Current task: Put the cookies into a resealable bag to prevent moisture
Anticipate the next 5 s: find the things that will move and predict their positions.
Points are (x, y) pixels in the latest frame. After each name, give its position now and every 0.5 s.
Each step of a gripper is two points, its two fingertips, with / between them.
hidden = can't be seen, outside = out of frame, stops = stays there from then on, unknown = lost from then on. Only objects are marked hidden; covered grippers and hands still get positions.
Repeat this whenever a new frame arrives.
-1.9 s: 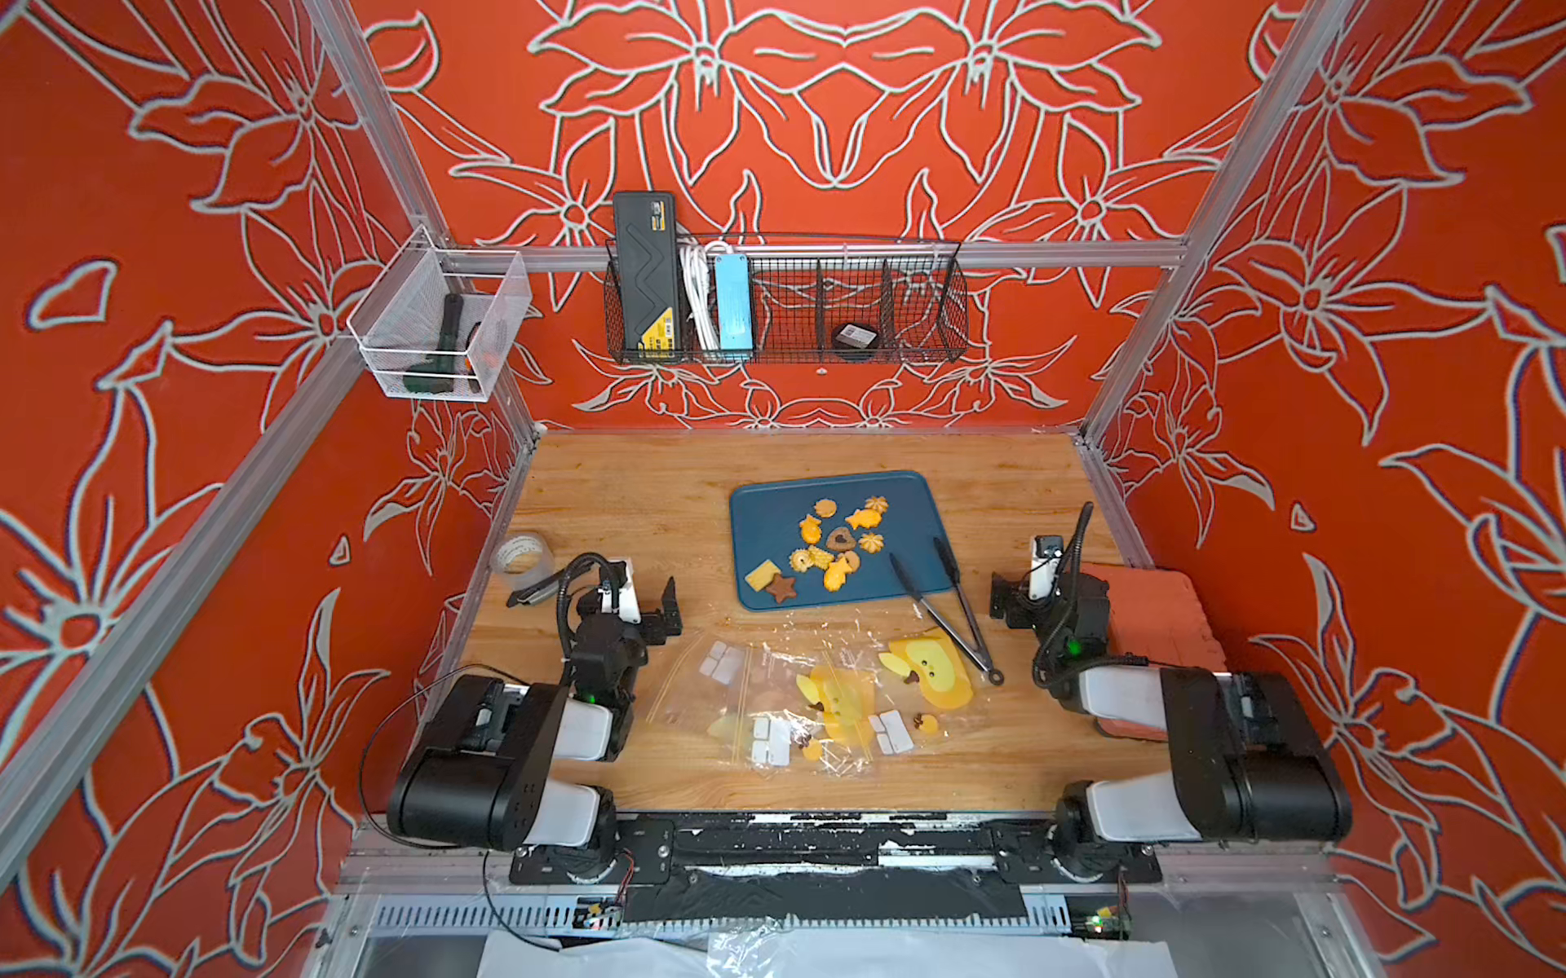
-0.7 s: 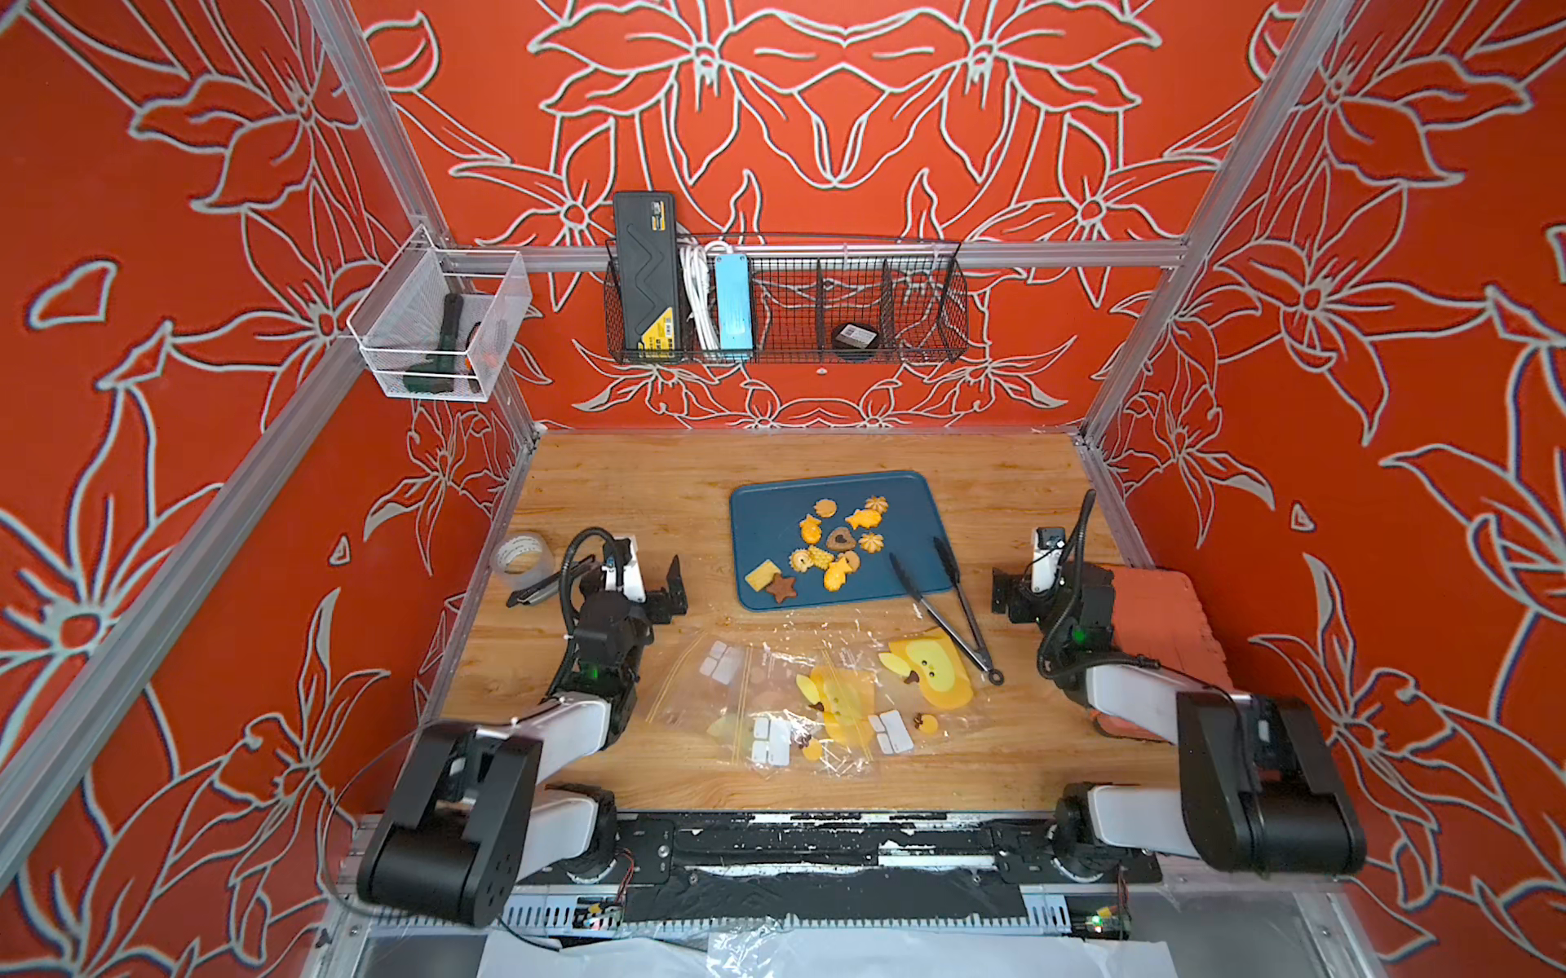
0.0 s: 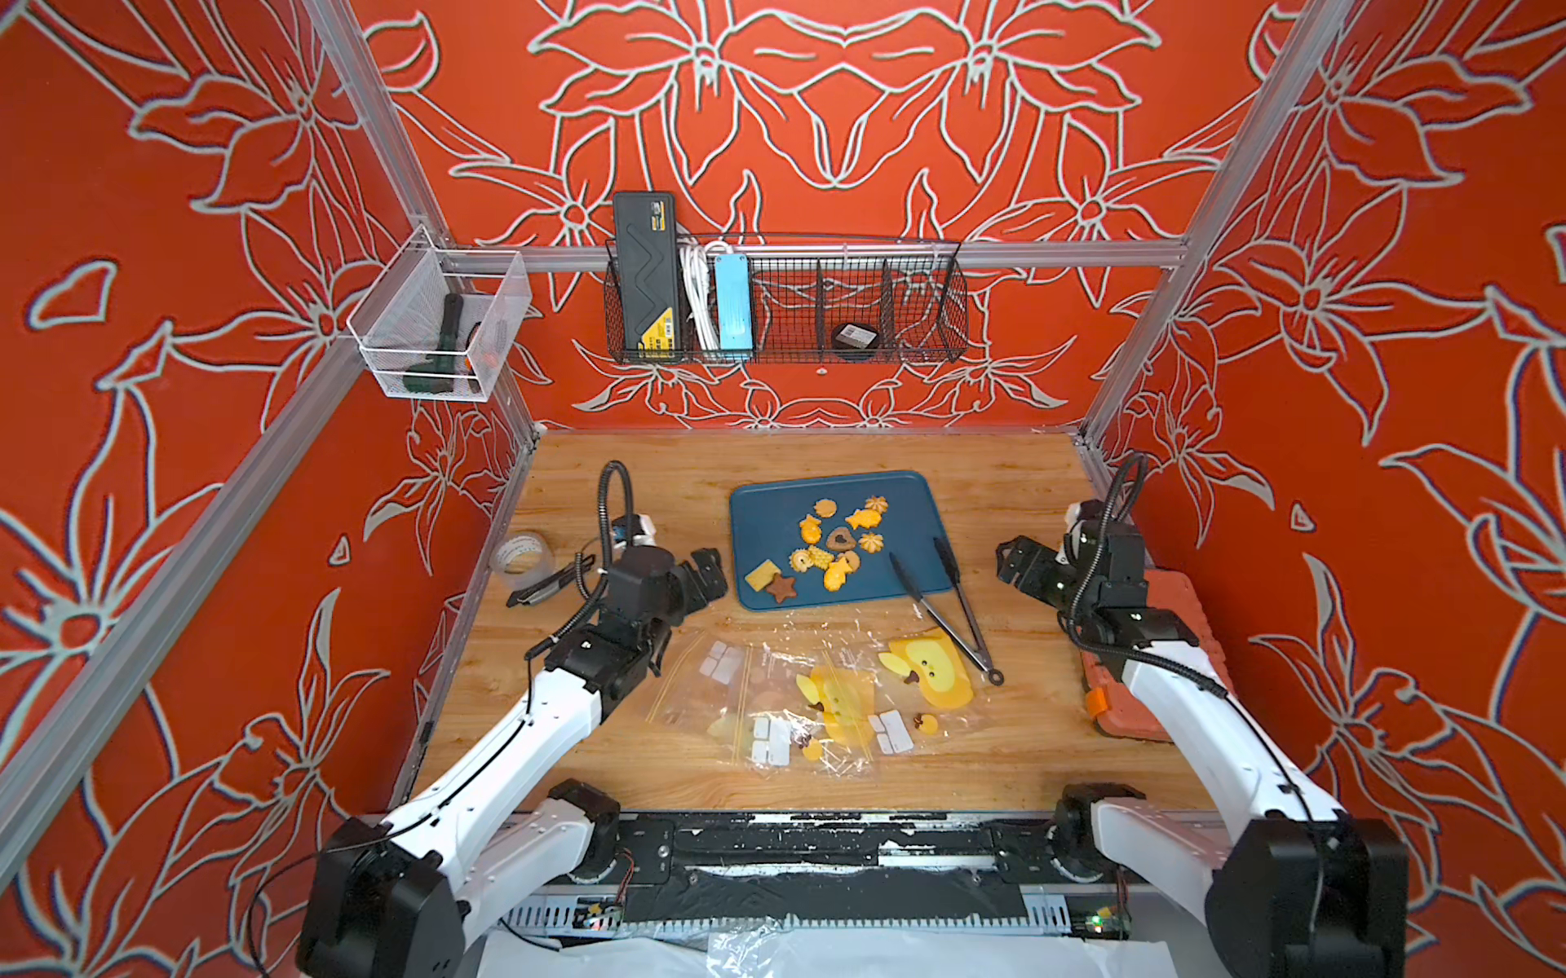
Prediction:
left gripper: (705, 550)/(727, 589) (770, 621)/(780, 658) (822, 681)/(822, 714) (819, 698)/(819, 728) (829, 696)/(829, 727) (845, 684)/(845, 714) (850, 679)/(849, 709) (858, 671)/(856, 700) (846, 672)/(848, 699) (855, 683)/(853, 701) (855, 688)/(851, 703)
right gripper: (996, 575)/(1011, 540) (972, 634)/(982, 598) (953, 677)/(961, 642) (949, 674)/(958, 647) (947, 674)/(957, 654) (947, 675)/(957, 658) (947, 675)/(954, 663) (949, 679)/(954, 669) (947, 680)/(952, 672) (945, 686)/(950, 677) (950, 695)/(956, 685)

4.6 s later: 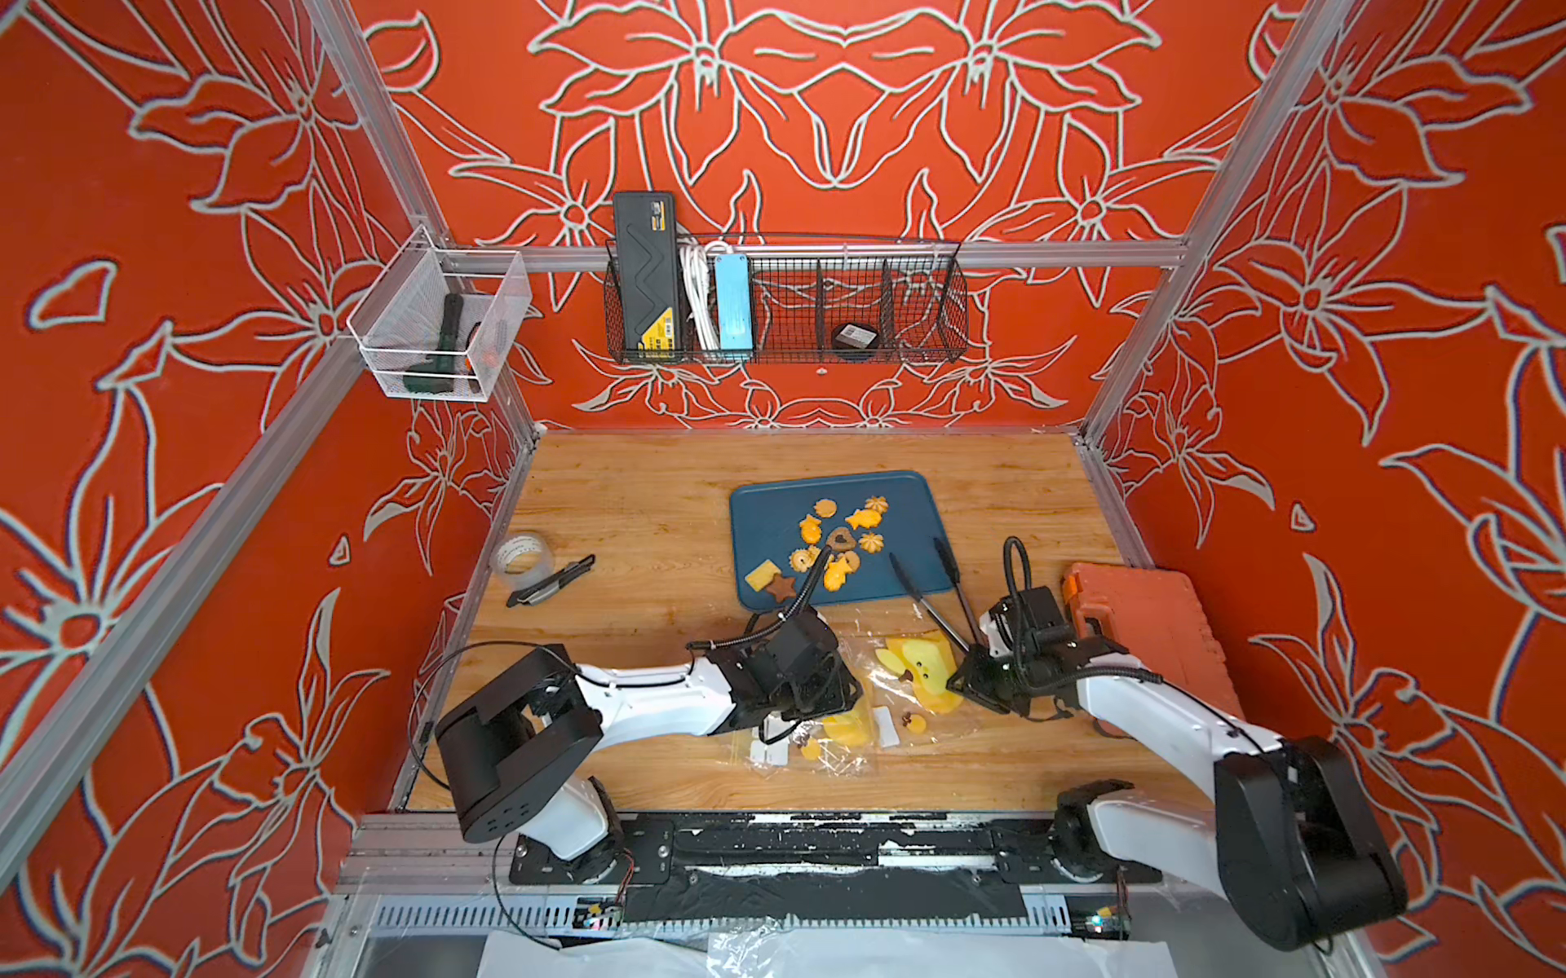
clear resealable bag with yellow print: (903, 682) (907, 685) (911, 688) (913, 687) (913, 685) (913, 683) (911, 682) (866, 609) (712, 527) (686, 511) (694, 528)
left gripper: (856, 685)/(854, 702) (854, 689)/(851, 703) (852, 693)/(848, 704) (851, 697)/(847, 707) (853, 701)/(848, 711) (864, 700)/(859, 710) (860, 699)/(855, 709) (826, 624)/(823, 636) (714, 535)/(709, 545) (705, 533)/(697, 540) (722, 560)/(714, 568)
right gripper: (944, 687)/(949, 677) (951, 696)/(956, 686) (957, 705)/(964, 696) (959, 702)/(965, 692) (959, 693)/(964, 685) (959, 688)/(964, 681) (959, 687)/(964, 680) (964, 650)/(974, 632) (965, 637)/(979, 607) (962, 642)/(973, 606) (942, 636)/(961, 604)

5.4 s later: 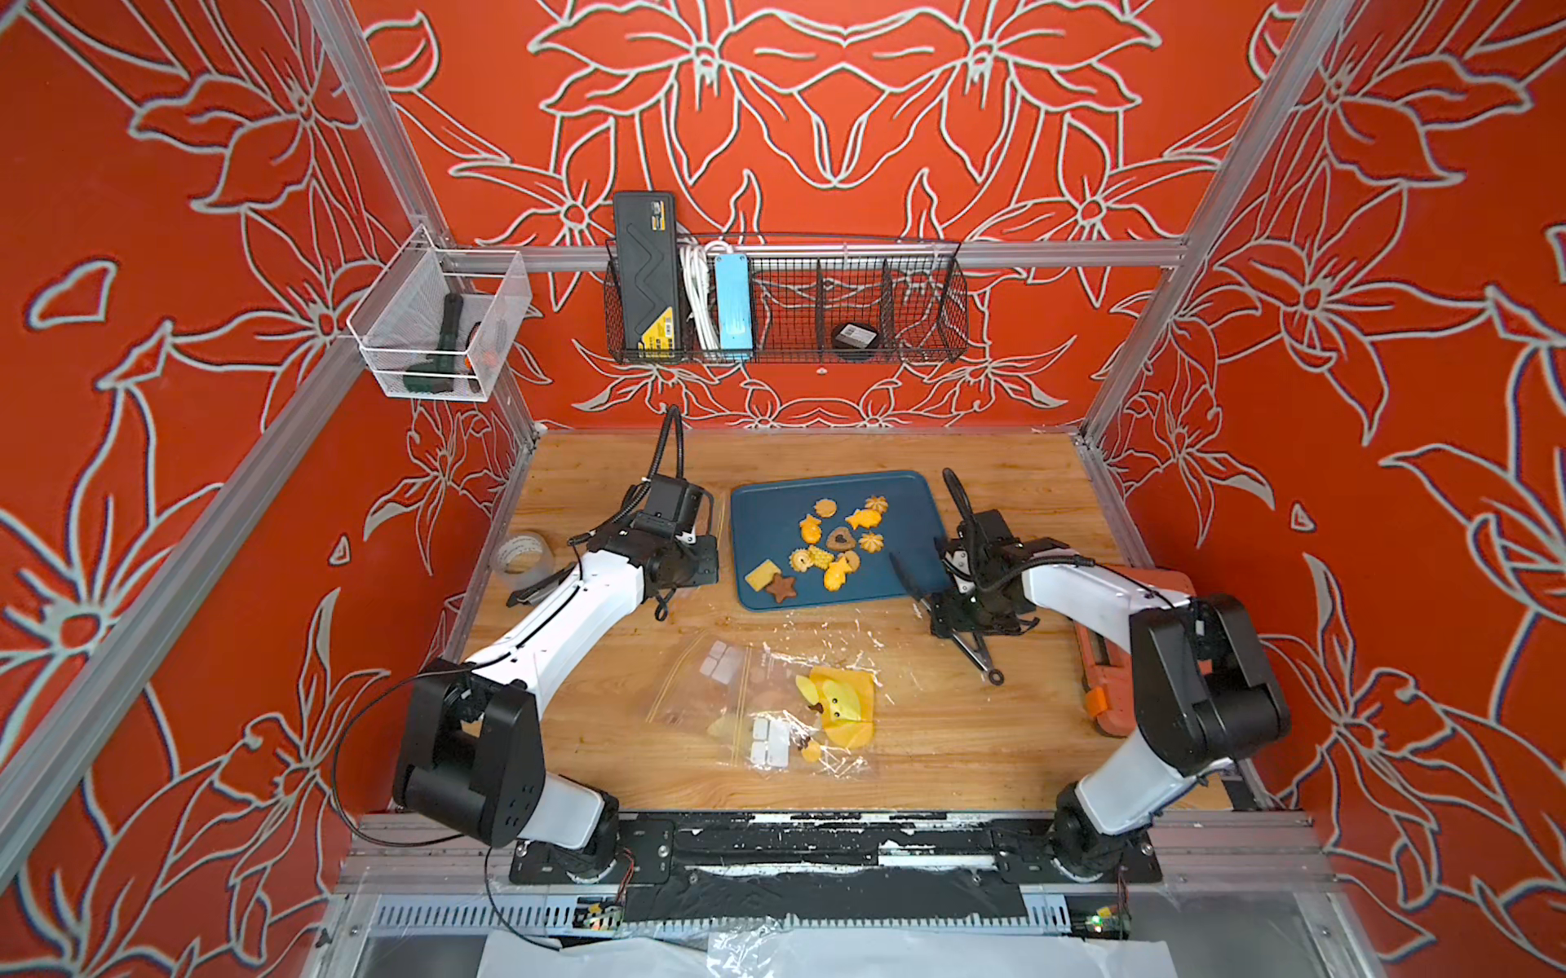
clear resealable bag with yellow print: (680, 528) (674, 530) (670, 531) (670, 531) (672, 530) (676, 527) (679, 526) (683, 527) (698, 530) (719, 533) (737, 536)
black metal tongs: (947, 609) (935, 610) (930, 613) (945, 613) (949, 613) (909, 619) (889, 615) (881, 613) (879, 604) (880, 589) (864, 575)
orange fish-shaped cookie: (834, 577) (834, 577) (834, 577) (834, 577) (834, 577) (834, 577) (834, 577) (833, 574) (829, 559) (825, 538) (801, 522)
left gripper: (712, 562)/(705, 570) (706, 564)/(699, 571) (702, 565)/(695, 572) (702, 565)/(695, 572) (704, 562)/(697, 570) (710, 554)/(704, 563) (713, 550)/(709, 560) (716, 552)/(711, 561) (724, 553)/(719, 562) (737, 553)/(732, 562) (748, 553)/(743, 563)
right gripper: (930, 626)/(959, 604) (919, 629)/(950, 615) (915, 632)/(947, 622) (933, 637)/(962, 628) (940, 640)/(966, 632) (907, 639)/(928, 626) (887, 632)/(907, 618) (880, 627)/(897, 614) (880, 619)/(895, 607) (884, 608)/(898, 596) (870, 596)/(884, 583)

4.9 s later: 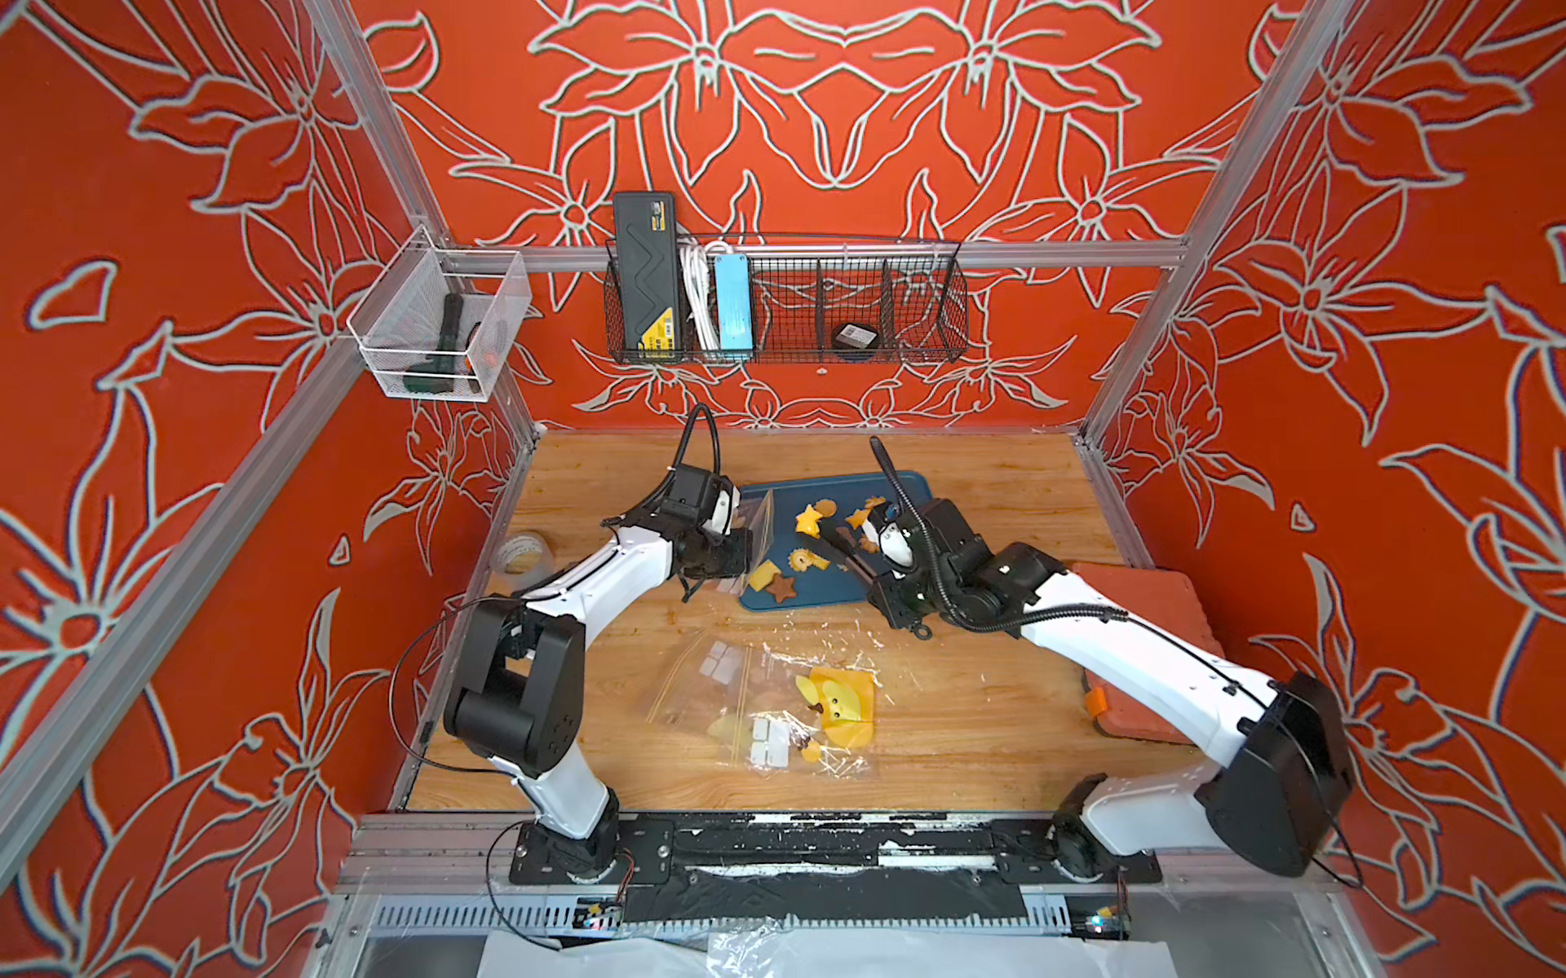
black metal tongs: (871, 575) (834, 575) (841, 592) (834, 589) (826, 583) (837, 575) (891, 597) (855, 633) (835, 660) stops
orange fish-shaped cookie: (807, 521) (776, 526) (783, 550) (777, 553) (772, 556) (771, 570) (761, 572) (743, 558) (731, 550) stops
right gripper: (876, 597)/(891, 584) (847, 594)/(859, 579) (850, 608)/(862, 593) (840, 603)/(852, 589) (829, 598)/(843, 580) (839, 594)/(854, 575) (891, 616)/(910, 601) (855, 636)/(875, 620) (834, 647)/(856, 630) (840, 662)/(864, 644) (847, 688)/(869, 669)

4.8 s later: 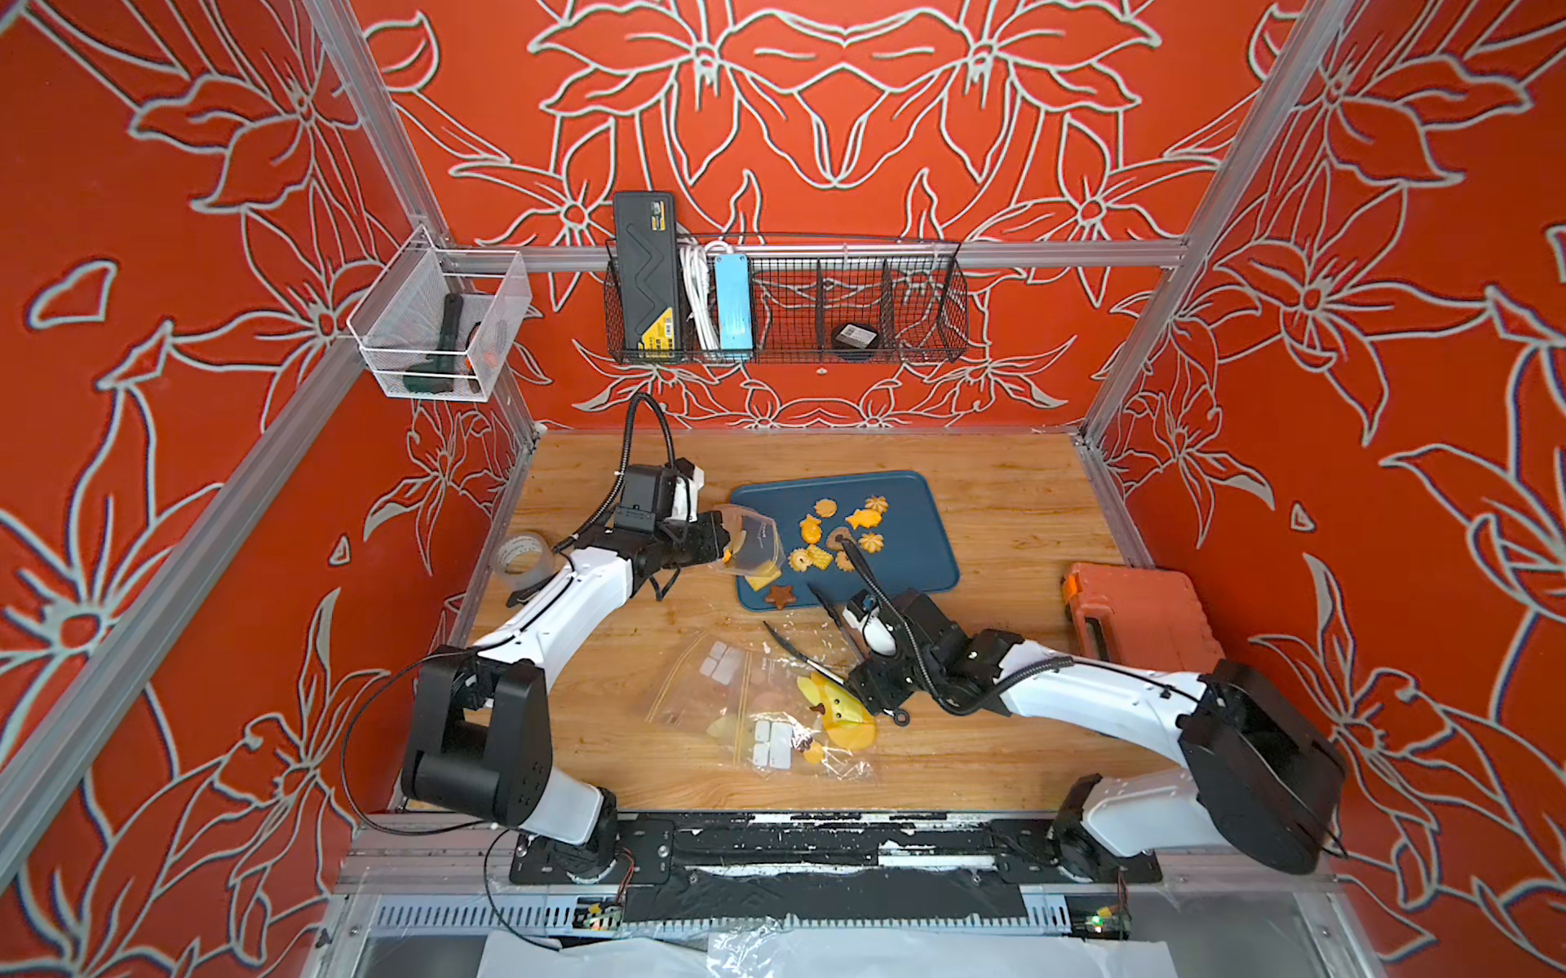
black metal tongs: (837, 665) (834, 664) (838, 657) (847, 643) (832, 636) (820, 634) (825, 623) (833, 601) (810, 581) (816, 585) (824, 591)
brown star cookie: (780, 597) (780, 597) (780, 597) (780, 597) (780, 597) (778, 594) (778, 577) (778, 549) (758, 536) (746, 541) (738, 542)
right gripper: (849, 687)/(871, 667) (845, 690)/(865, 672) (847, 685)/(867, 668) (852, 666)/(872, 651) (832, 655)/(854, 638) (818, 651)/(838, 637) (825, 641)/(843, 628) (835, 622)/(852, 610) (812, 603)/(829, 591) (814, 607)/(835, 591) (821, 611)/(843, 594)

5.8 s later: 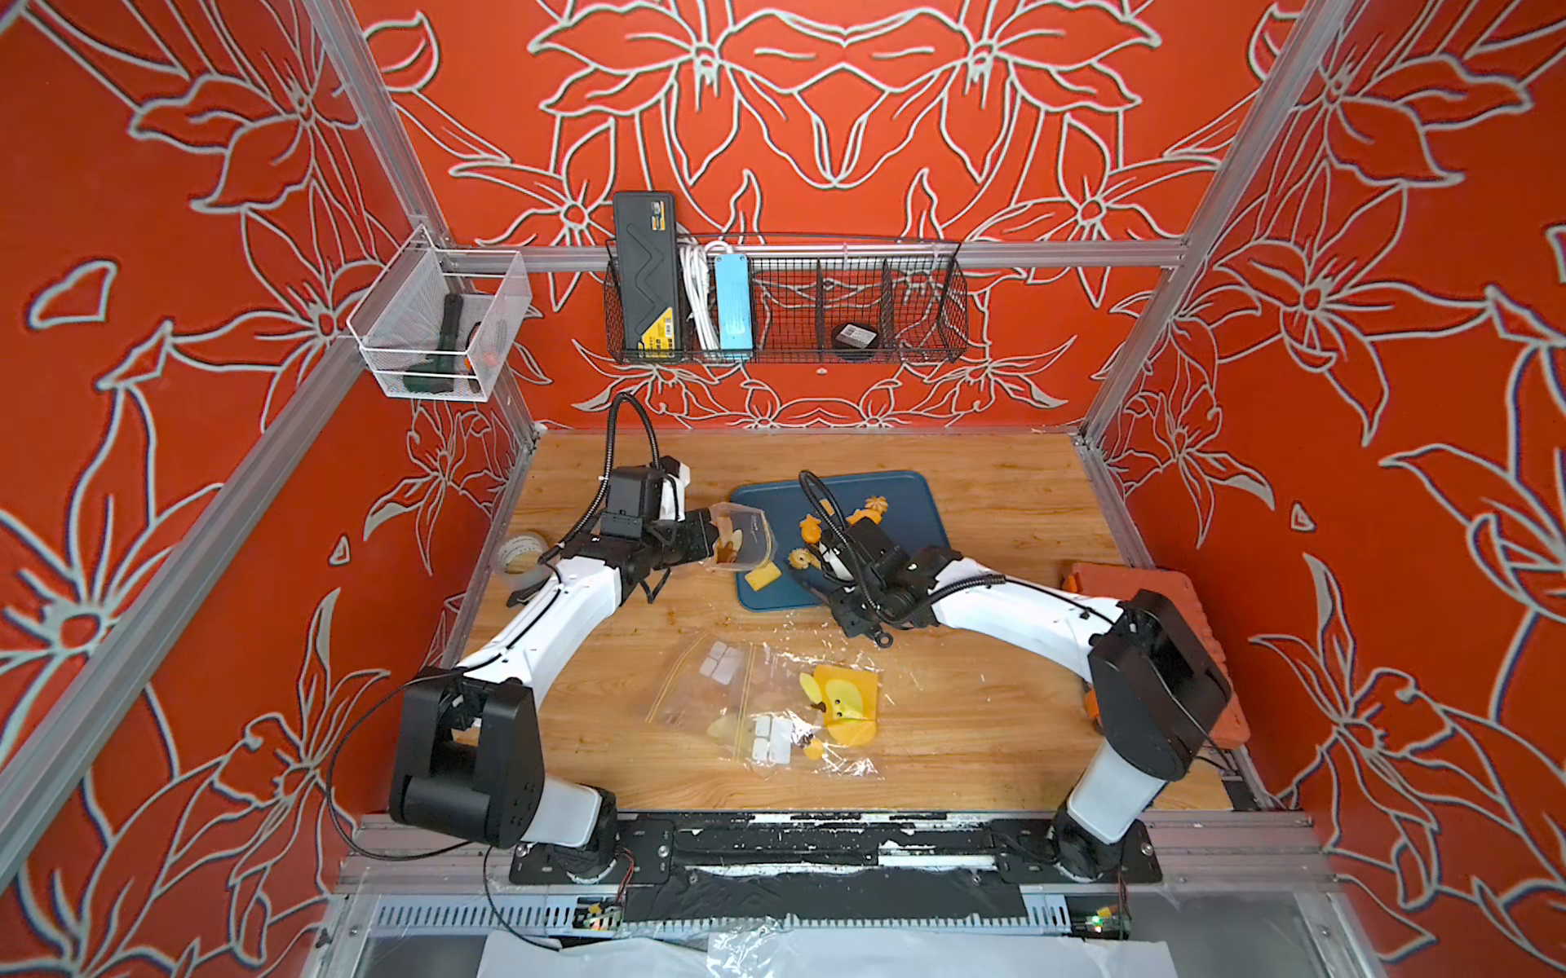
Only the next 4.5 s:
black metal tongs: (837, 599) (844, 594) (849, 579) (807, 575) (851, 579) (874, 592) (887, 593) (885, 578) (876, 567) (831, 571)
round yellow cookie: (800, 560) (805, 555) (786, 528) (746, 535) (739, 545) stops
round orange cookie: hidden hidden (847, 560) hidden (847, 560) (847, 560) (843, 551) (834, 530) (816, 514) (766, 528)
right gripper: (834, 616)/(854, 599) (847, 609)/(861, 594) (856, 599)/(871, 584) (815, 594)/(832, 579) (853, 601)/(873, 584) (875, 610)/(893, 595) (889, 611)/(905, 596) (890, 597)/(905, 583) (883, 586)/(897, 574) (838, 591)/(853, 577)

